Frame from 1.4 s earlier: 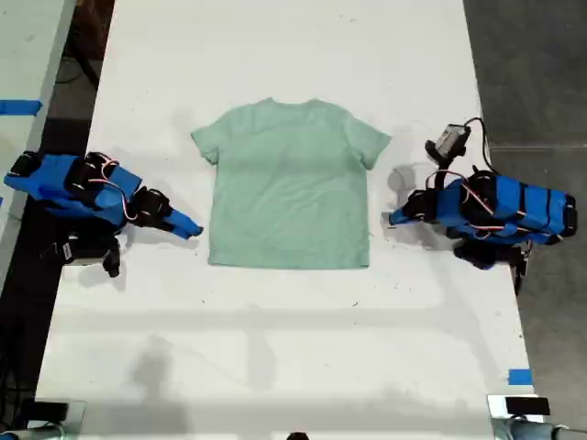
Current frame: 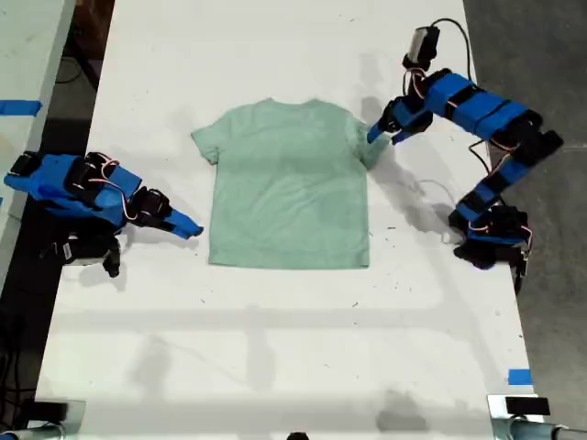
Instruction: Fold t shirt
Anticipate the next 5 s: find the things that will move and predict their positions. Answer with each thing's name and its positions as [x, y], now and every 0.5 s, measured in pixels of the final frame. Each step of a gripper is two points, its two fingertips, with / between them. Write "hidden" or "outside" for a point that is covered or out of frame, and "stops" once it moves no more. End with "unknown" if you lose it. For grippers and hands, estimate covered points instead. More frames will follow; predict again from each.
robot's right gripper: [390, 135]/[406, 138] [393, 141]/[409, 144] [381, 135]/[383, 135] [316, 171]/[318, 171] [350, 147]/[352, 147] [381, 207]/[383, 207] [387, 210]/[389, 210] stops

